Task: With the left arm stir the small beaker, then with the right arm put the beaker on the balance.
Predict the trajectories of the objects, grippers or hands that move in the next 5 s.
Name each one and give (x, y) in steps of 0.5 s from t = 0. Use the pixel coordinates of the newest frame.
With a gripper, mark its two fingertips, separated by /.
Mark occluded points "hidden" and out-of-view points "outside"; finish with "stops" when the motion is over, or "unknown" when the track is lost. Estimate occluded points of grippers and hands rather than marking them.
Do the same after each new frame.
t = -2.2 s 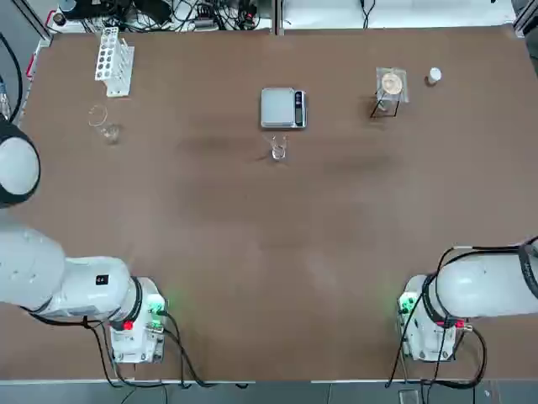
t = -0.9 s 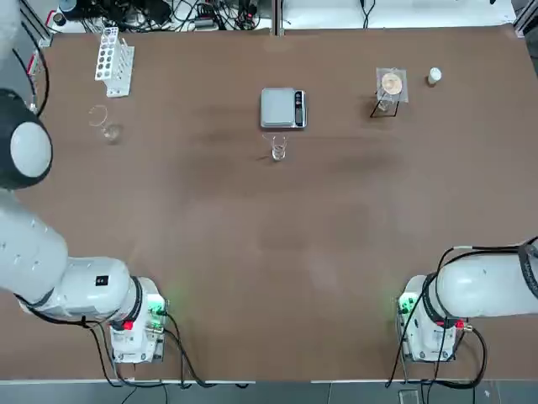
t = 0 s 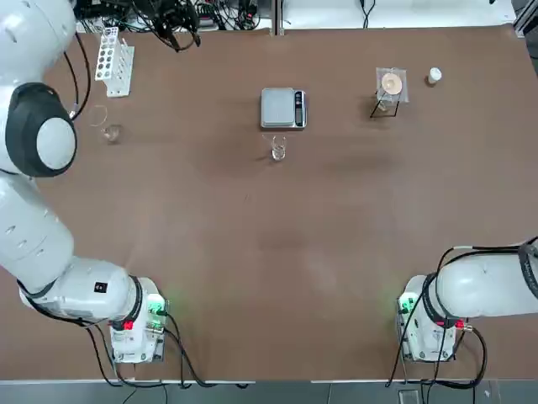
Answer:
left gripper: (177, 50)/(199, 44) (211, 76)/(230, 68) (242, 111)/(260, 103) (251, 135)/(266, 127) (254, 141)/(267, 134) (257, 142)/(269, 137) (260, 142)/(270, 137) (262, 141)/(271, 137) (265, 141)/(270, 138) stops
right gripper: (457, 0)/(493, 3) (457, 0)/(493, 3) (457, 0)/(493, 3) (457, 0)/(493, 3) (455, 0)/(490, 3) (453, 0)/(488, 3) (453, 2)/(488, 3) (453, 2)/(488, 3) (445, 7)/(479, 8) (440, 12)/(473, 13) (440, 14)/(473, 15)

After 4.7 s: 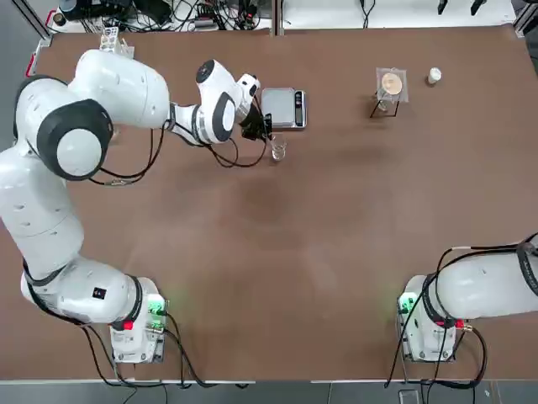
glass stirring rod: (272, 146) (273, 145) (274, 145) (276, 144) (278, 141) (278, 137) stops
left gripper: (268, 141)/(271, 139) (268, 141)/(271, 139) (269, 141)/(272, 139) (271, 141)/(274, 139) (272, 137)/(275, 136) (272, 132)/(276, 131) (273, 132)/(277, 131) (275, 134)/(278, 133) (276, 135)/(279, 134) stops

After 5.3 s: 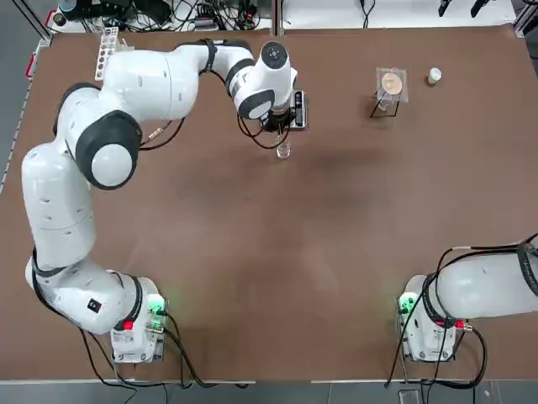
glass stirring rod: (282, 139) (284, 141) (283, 138) (283, 137) (283, 138) (283, 136) (282, 134) (283, 136) (285, 141) (282, 133) (283, 124)
left gripper: (280, 133)/(283, 132) (281, 135)/(285, 134) (281, 132)/(284, 131) (280, 132)/(284, 131) (281, 132)/(284, 131) (280, 130)/(284, 129) (280, 128)/(284, 127) (281, 130)/(284, 129) (283, 136)/(286, 135) (281, 127)/(284, 126) (282, 118)/(285, 117)

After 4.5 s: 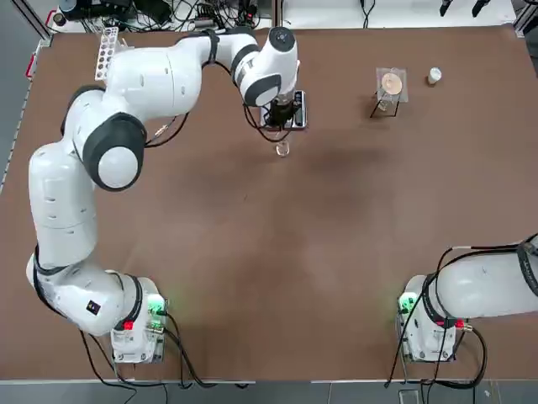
glass stirring rod: (282, 133) (283, 124) (284, 115) (257, 91) (192, 69) (110, 78) (73, 95) (73, 104) (83, 112) (90, 116) (94, 119)
left gripper: (281, 127)/(284, 126) (282, 118)/(285, 117) (282, 110)/(286, 109) (255, 86)/(258, 85) (189, 63)/(192, 61) (102, 70)/(105, 69) (63, 86)/(66, 85) (64, 97)/(67, 95) (73, 104)/(76, 103) (81, 110)/(83, 108) (85, 113)/(87, 112)
right gripper: (441, 16)/(474, 17) (441, 16)/(474, 17) (441, 17)/(473, 18) (441, 18)/(473, 19) (441, 18)/(473, 19) (442, 17)/(474, 18) (439, 16)/(471, 17) (433, 15)/(465, 16) (424, 14)/(454, 14) (405, 24)/(430, 16) (375, 36)/(390, 24)

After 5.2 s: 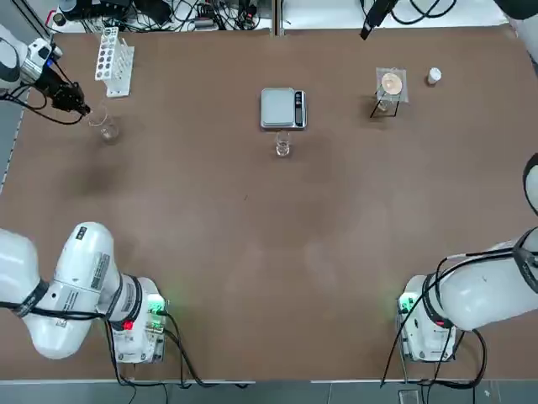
left gripper: (87, 114)/(89, 112) (87, 113)/(90, 111) (86, 114)/(91, 110) (78, 109)/(86, 104) (66, 92)/(75, 88) (68, 59)/(82, 54) (66, 55)/(84, 48) (64, 51)/(87, 43) (63, 47)/(89, 37) (64, 48)/(91, 38) (66, 51)/(92, 40)
right gripper: (363, 39)/(372, 26) (358, 53)/(366, 39) (339, 69)/(347, 49) (327, 86)/(334, 62) (323, 100)/(330, 75) (315, 116)/(319, 92) (311, 126)/(315, 102) (307, 137)/(311, 112) (303, 147)/(306, 122) (298, 151)/(302, 126) (294, 154)/(298, 128)

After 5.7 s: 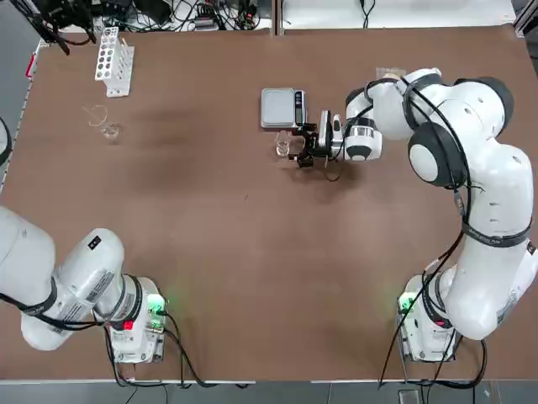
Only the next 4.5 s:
small glass beaker: (282, 144) (282, 144) (282, 144) (282, 144) (282, 145) (283, 131) (283, 113) (283, 100) (282, 94) (281, 91)
left gripper: (68, 54)/(95, 42) (66, 47)/(93, 35) (77, 40)/(104, 29) (81, 30)/(108, 22) (85, 29)/(112, 21) (89, 31)/(115, 22) (92, 32)/(118, 23) stops
right gripper: (288, 157)/(293, 132) (285, 158)/(289, 132) (282, 160)/(286, 135) (279, 157)/(283, 133) (276, 154)/(280, 136) (276, 138)/(280, 122) (276, 120)/(281, 103) (276, 106)/(281, 90) (276, 101)/(281, 85) (275, 98)/(280, 82)

